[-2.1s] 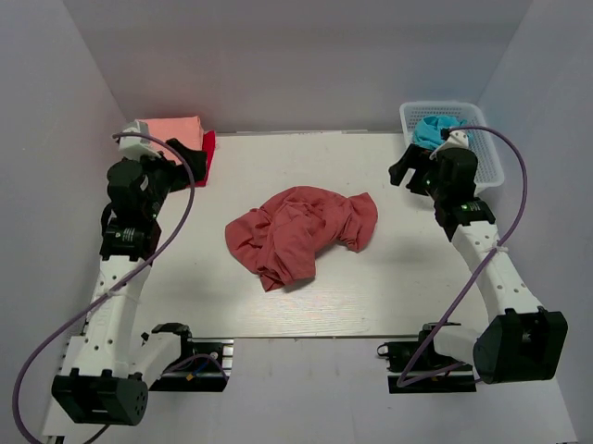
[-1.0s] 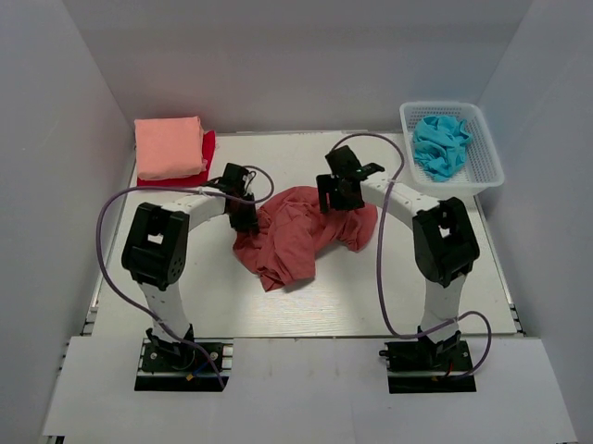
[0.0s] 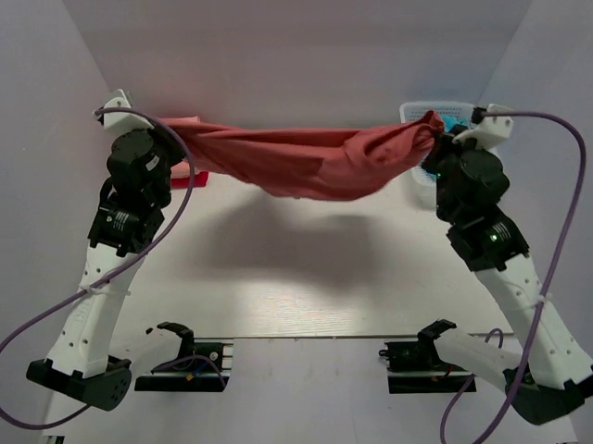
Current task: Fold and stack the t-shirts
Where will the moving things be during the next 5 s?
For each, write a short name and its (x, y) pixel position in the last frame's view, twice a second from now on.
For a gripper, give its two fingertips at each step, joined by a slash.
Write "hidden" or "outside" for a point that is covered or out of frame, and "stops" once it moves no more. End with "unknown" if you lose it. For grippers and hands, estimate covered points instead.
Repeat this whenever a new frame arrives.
dusty red t-shirt: (304, 157) (306, 194) (315, 227) (313, 225) (313, 225) (313, 225) (313, 225) (313, 223) (326, 221) (329, 231) (329, 231)
robot's left gripper: (168, 128)/(168, 128) (165, 149)/(165, 149) (229, 175)/(231, 175) (211, 192)/(238, 181) (207, 244)/(230, 230) (226, 229)/(226, 229) (222, 222)/(222, 222) (218, 204)/(218, 204) (179, 146)/(196, 136) (230, 230)/(255, 220) (244, 238)/(260, 233)
robot's right gripper: (441, 133)/(441, 133) (457, 158)/(457, 158) (411, 167)/(411, 167) (389, 162)/(417, 167) (386, 207)/(415, 215) (369, 246)/(396, 253) (352, 270)/(374, 275) (372, 251)/(372, 251) (425, 163)/(425, 163) (410, 186)/(410, 186) (406, 191)/(406, 191)

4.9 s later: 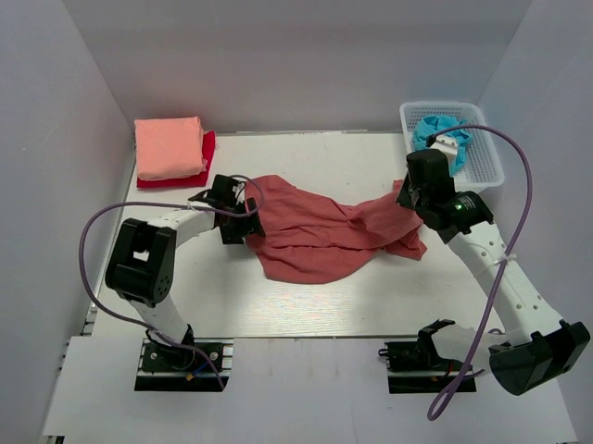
dusty red t-shirt: (329, 231) (331, 231) (329, 228) (325, 192) (321, 190) (314, 224) (314, 248) (319, 238) (312, 218) stops
robot's left gripper: (243, 241)/(264, 234) (259, 237)/(259, 237) (249, 212)/(249, 212) (199, 128)/(199, 128) (109, 109)/(109, 109) (45, 130)/(45, 130) (176, 122)/(176, 122) (219, 154)/(219, 154) (221, 128)/(221, 128) (214, 127)/(236, 116) (223, 153)/(248, 144)
robot's right gripper: (406, 191)/(406, 191) (410, 190)/(410, 190) (417, 189)/(417, 189) (467, 144)/(467, 144) (572, 107)/(572, 107) outside (494, 115)/(494, 115) (431, 136)/(431, 136) (411, 111)/(411, 111) (359, 119)/(386, 116) (360, 153)/(388, 155)

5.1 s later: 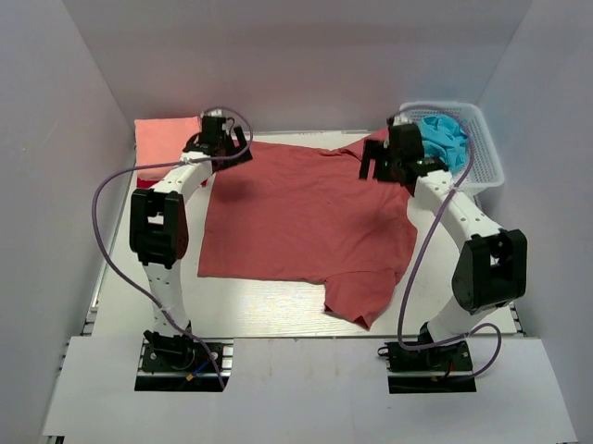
dusty red t-shirt: (310, 219) (310, 219) (299, 222) (299, 222) (299, 222) (301, 225) (301, 225) (301, 225) (302, 226) (300, 222) (299, 210)
robot's left gripper: (224, 166)/(249, 157) (227, 189)/(251, 179) (209, 198)/(232, 186) (203, 201)/(228, 186) (185, 261)/(209, 240) (181, 270)/(204, 247) (174, 298)/(194, 273) (183, 294)/(195, 277) (195, 274)/(195, 274) (196, 271)/(196, 271) (202, 233)/(202, 233)
robot's right gripper: (362, 172)/(390, 174) (364, 200)/(391, 205) (362, 207)/(388, 212) (356, 237)/(381, 245) (342, 298)/(363, 305) (354, 272)/(381, 279) (358, 308)/(387, 315) (365, 322)/(381, 328) (372, 325)/(372, 325) (360, 280)/(360, 280) (369, 228)/(369, 228)

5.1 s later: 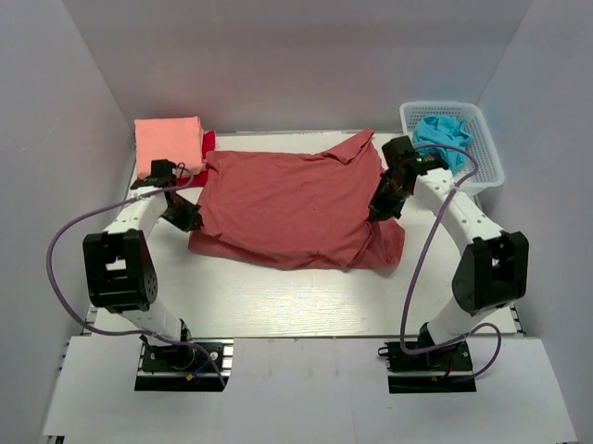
dusty red t-shirt: (299, 208) (300, 199) (299, 197) (299, 197) (300, 197) (300, 197) (299, 197) (299, 204) (300, 238) stops
robot's left gripper: (201, 227)/(201, 227) (199, 203)/(199, 203) (197, 207)/(205, 193) (189, 208)/(206, 185) (213, 220)/(232, 201) (212, 220)/(231, 201) (211, 221)/(231, 203) (210, 226)/(231, 209) (204, 275)/(226, 255) (195, 246)/(219, 225) (194, 242)/(218, 223)
robot's right gripper: (369, 220)/(369, 220) (370, 195)/(370, 195) (368, 177)/(378, 179) (375, 198)/(398, 199) (382, 224)/(384, 224) (395, 224)/(396, 224) (366, 205)/(393, 205) (350, 229)/(374, 234) (365, 274)/(390, 284) (342, 266)/(367, 272) (333, 255)/(356, 262)

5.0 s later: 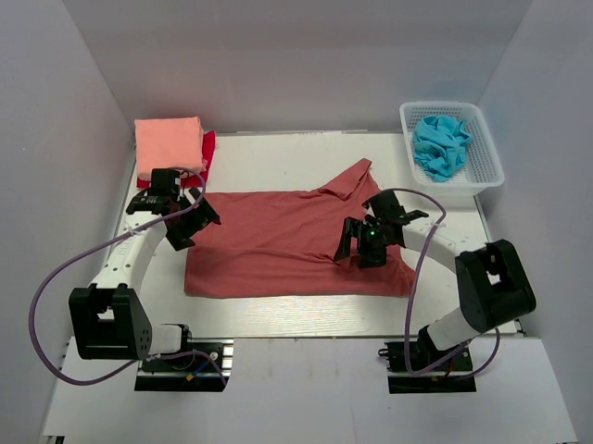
robot's left gripper: (195, 242)/(218, 223) (192, 241)/(216, 221) (193, 241)/(217, 221) (195, 241)/(219, 221) (194, 241)/(218, 222) (189, 215)/(213, 196) (192, 203)/(210, 192) (203, 197)/(203, 197) (204, 195)/(204, 195) (195, 195)/(195, 195) (189, 208)/(189, 208)
robot's right gripper: (334, 258)/(358, 265) (321, 224)/(343, 230) (339, 229)/(365, 232) (333, 251)/(357, 256) (322, 213)/(345, 216) (338, 180)/(364, 184) (354, 165)/(379, 172) (347, 156)/(365, 163) (361, 155)/(361, 155) (382, 156)/(382, 156) (396, 208)/(396, 208)

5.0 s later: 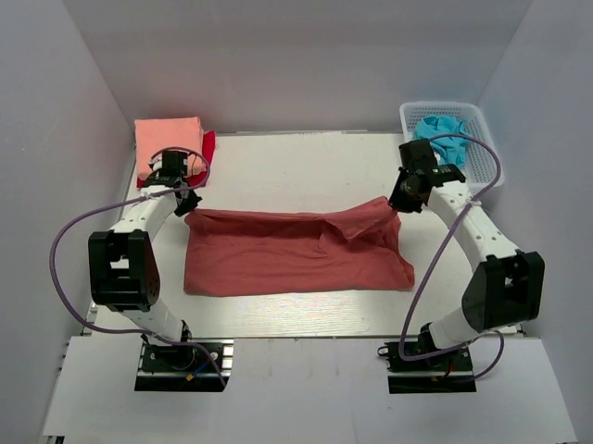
dusty red t-shirt: (298, 251) (298, 253) (298, 255) (298, 255) (298, 250) (305, 251) (305, 250) (305, 246) (304, 230) (304, 210) (304, 210)
robot's left gripper: (189, 208)/(189, 208) (187, 226)/(190, 223) (161, 235)/(185, 215) (208, 249)/(230, 231) (234, 294)/(263, 283) (268, 295)/(301, 288) (228, 272)/(261, 259) (211, 265)/(242, 247) (225, 247)/(256, 233) (235, 272)/(265, 261) (259, 285)/(284, 276)
robot's right gripper: (396, 208)/(396, 208) (397, 244)/(398, 244) (392, 254)/(421, 266) (360, 250)/(386, 259) (344, 201)/(369, 207) (300, 155)/(322, 149) (300, 182)/(327, 178) (297, 234)/(323, 231) (292, 202)/(317, 203) (294, 178)/(319, 181) (338, 252)/(366, 256)

